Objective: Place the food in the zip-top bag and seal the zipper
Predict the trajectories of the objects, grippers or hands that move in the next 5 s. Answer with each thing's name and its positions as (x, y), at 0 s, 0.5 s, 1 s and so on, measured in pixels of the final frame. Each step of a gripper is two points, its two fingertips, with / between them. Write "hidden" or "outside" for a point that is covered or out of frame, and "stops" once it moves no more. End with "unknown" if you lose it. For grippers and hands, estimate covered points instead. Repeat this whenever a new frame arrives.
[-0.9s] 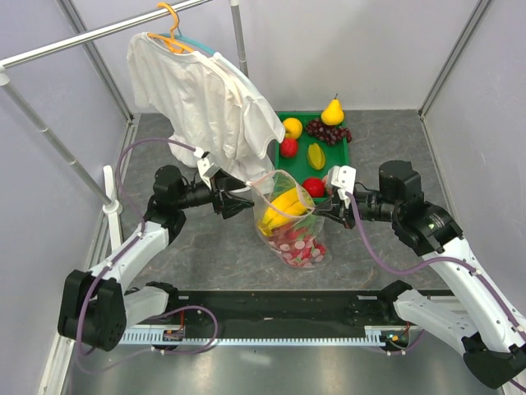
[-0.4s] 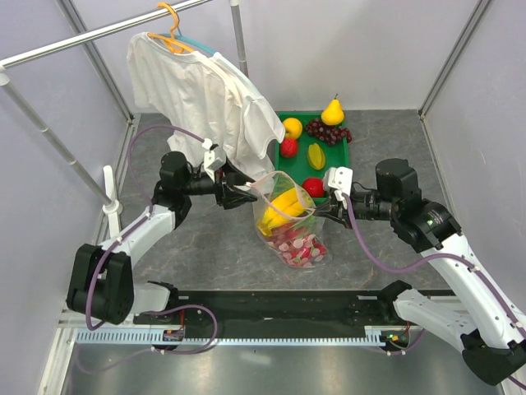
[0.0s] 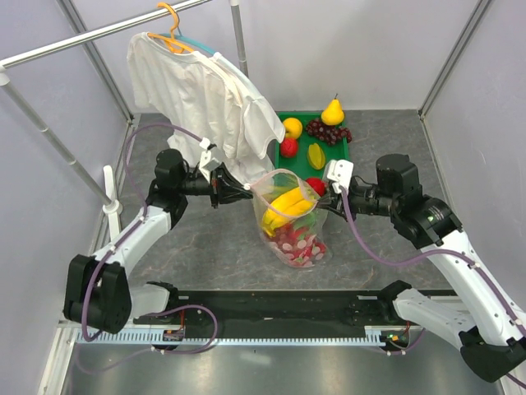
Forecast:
clear zip-top bag with fruit: (289, 218) (280, 212) (278, 220) (274, 222) (273, 223) (269, 222) (266, 218) (265, 217) (265, 217) (281, 221) (301, 224)
left gripper: (252, 193)/(252, 196) (256, 193)/(256, 197) (256, 197)/(256, 201) (254, 198)/(254, 202) (251, 200)/(251, 203) (244, 193)/(244, 197) (238, 186)/(237, 189) (236, 185)/(236, 188) (237, 187)/(237, 190) (234, 178)/(239, 190) (229, 168)/(241, 190)
right gripper: (316, 203)/(316, 207) (324, 158)/(311, 194) (262, 173)/(259, 201) (249, 190)/(249, 196) (259, 194)/(259, 198) (286, 195)/(286, 199) (310, 201)/(310, 205) (304, 199)/(303, 207) (278, 192)/(275, 207) (287, 194)/(285, 205) (303, 197)/(302, 202)

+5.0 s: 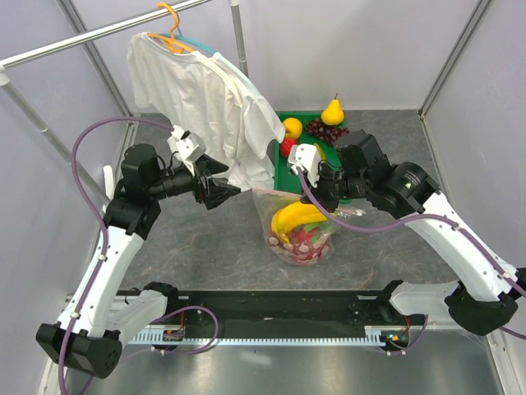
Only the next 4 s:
clear zip-top bag with fruit: (300, 225) (331, 216) (317, 213) (286, 209) (254, 205) (277, 226) (307, 240) (310, 244) (310, 244)
left gripper: (229, 168)/(241, 190) (226, 160)/(241, 180) (217, 154)/(230, 168) (206, 146)/(215, 155) (195, 139)/(200, 141) (197, 140)/(201, 142) (201, 145)/(205, 146) (208, 165)/(213, 168) (203, 199)/(207, 204)
right gripper: (302, 197)/(301, 202) (336, 195)/(335, 200) (320, 192)/(320, 196) (287, 187)/(288, 190) (253, 182)/(255, 185) (299, 215)/(301, 218) (347, 235)/(347, 238) (354, 209)/(365, 210) (359, 197)/(369, 203)

